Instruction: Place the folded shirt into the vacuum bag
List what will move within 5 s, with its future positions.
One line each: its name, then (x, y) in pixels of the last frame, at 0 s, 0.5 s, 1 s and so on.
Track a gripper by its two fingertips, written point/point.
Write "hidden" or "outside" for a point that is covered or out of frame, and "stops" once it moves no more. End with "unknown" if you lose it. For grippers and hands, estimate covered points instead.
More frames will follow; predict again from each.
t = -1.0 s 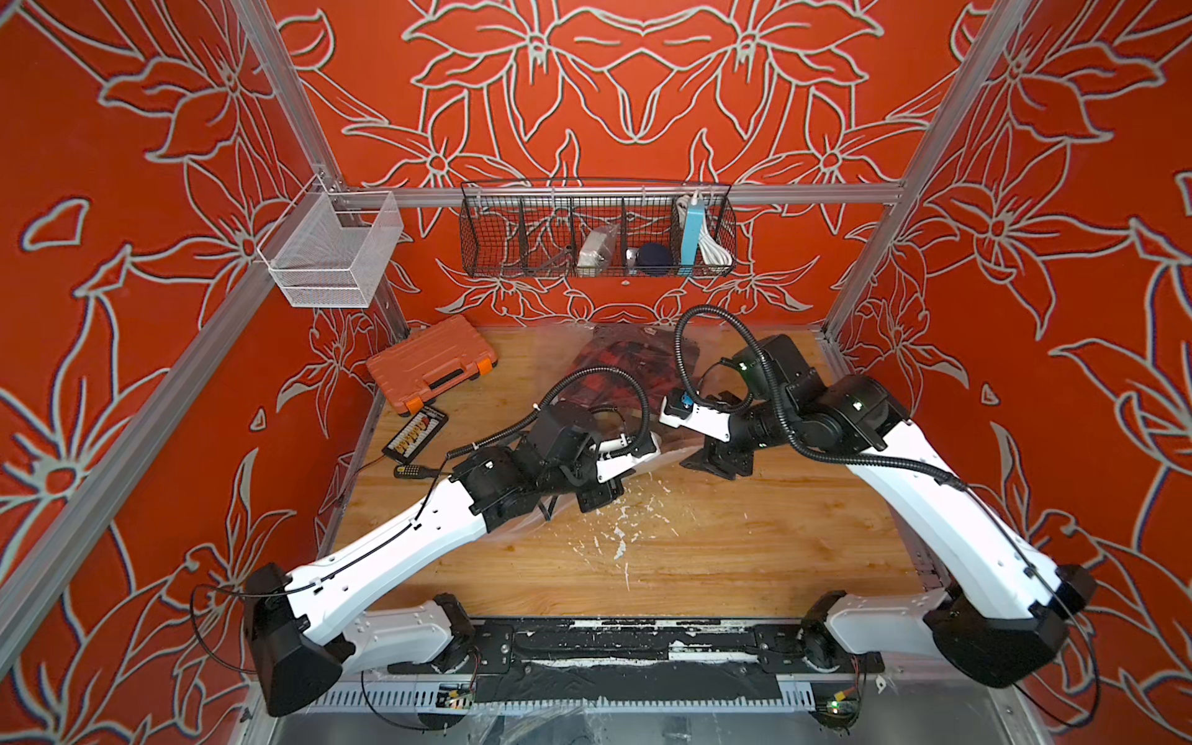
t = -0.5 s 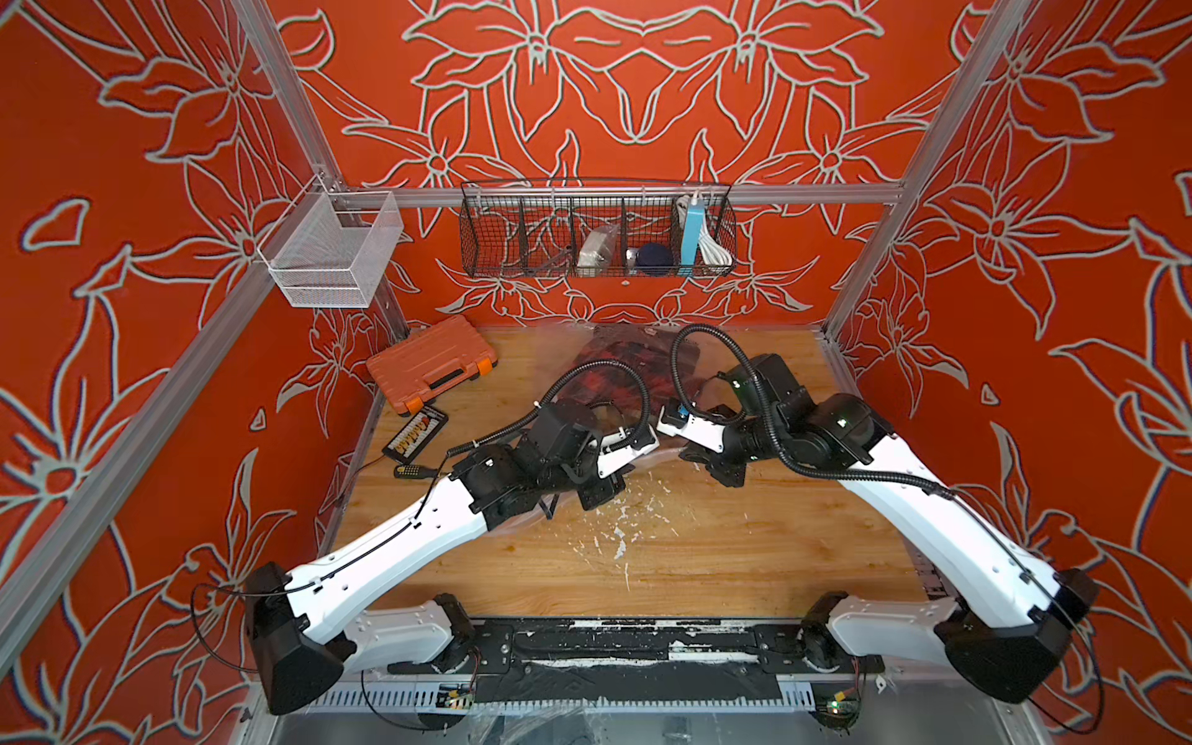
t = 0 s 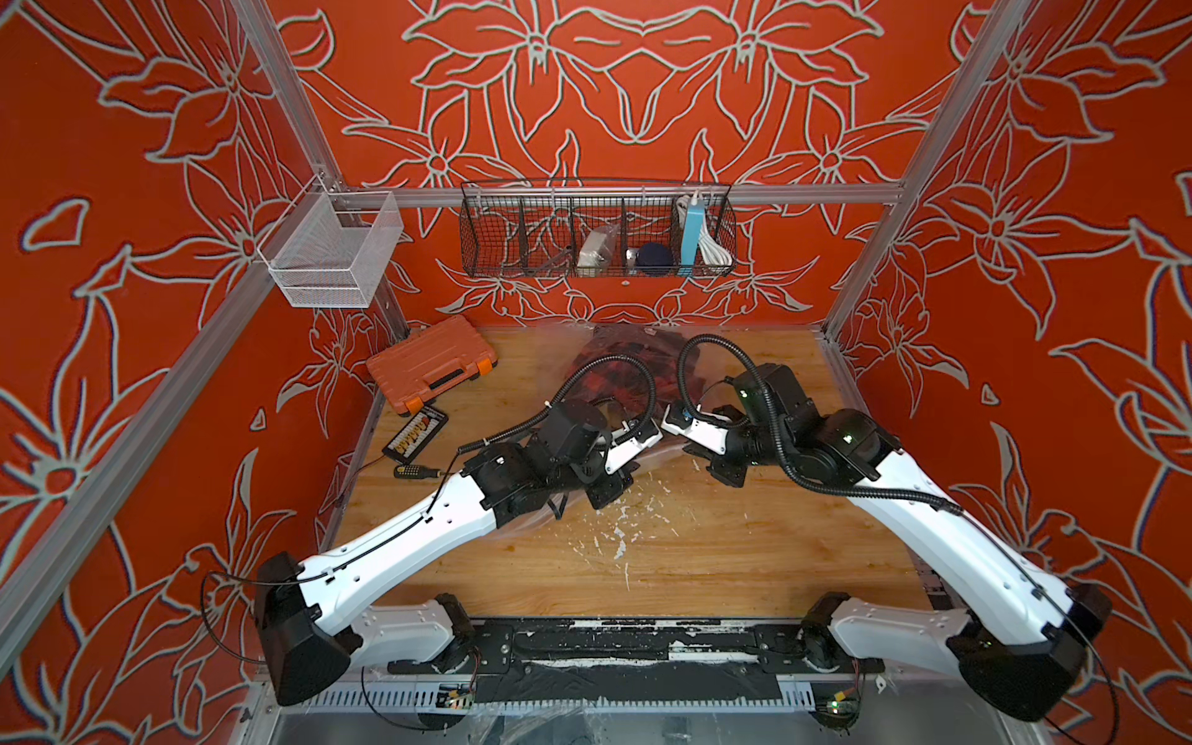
clear plastic vacuum bag: (615, 415) (617, 414) (620, 412) (626, 411) (634, 410) stops
robot's left gripper: (633, 464)/(634, 466) (640, 458)/(640, 460) (632, 460)/(633, 462) (632, 463)/(633, 465) (627, 466)/(627, 467) (612, 468)/(613, 469) (603, 469)/(604, 470) (605, 469)/(606, 470) (604, 467)/(604, 468) (611, 460)/(612, 461) (613, 463)/(614, 464)
robot's right gripper: (687, 447)/(687, 447) (696, 437)/(696, 436) (713, 423)/(713, 423) (724, 408)/(724, 408) (734, 395)/(734, 395) (747, 386)/(747, 386) (698, 427)/(710, 396) (669, 450)/(675, 417) (666, 437)/(666, 437) (683, 426)/(683, 426) (706, 411)/(706, 411)

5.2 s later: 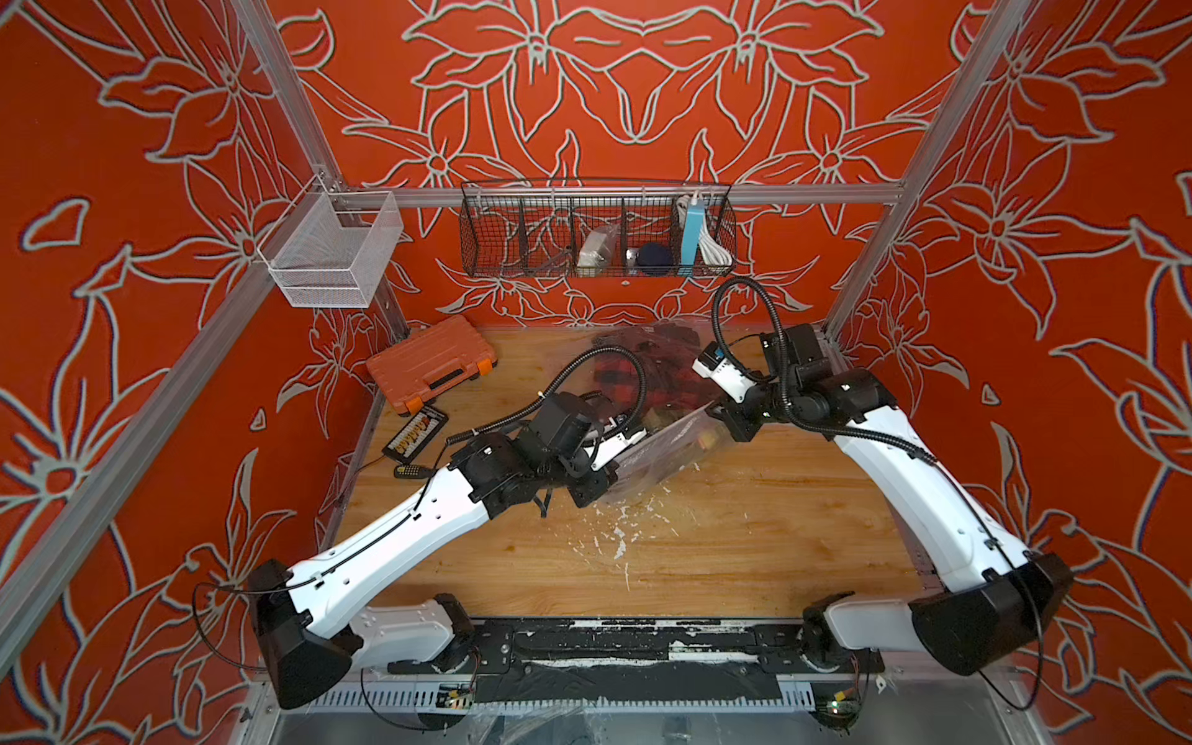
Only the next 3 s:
clear plastic vacuum bag: (646, 410) (666, 420) (678, 450) (672, 465) (662, 463) stops
yellow plaid folded shirt: (650, 441) (655, 451) (662, 466) (657, 469) (641, 462) stops
robot's left gripper: (612, 467)/(612, 468) (595, 483)/(596, 484) (582, 506)/(591, 521) (598, 483)/(611, 498) (575, 470)/(595, 487) (467, 446)/(515, 448) (464, 447)/(508, 447)
robot's right gripper: (711, 409)/(711, 408) (712, 410)/(726, 398) (725, 407)/(739, 403) (694, 490)/(710, 491) (665, 469)/(691, 469) (753, 438)/(800, 435) (760, 435)/(806, 434)

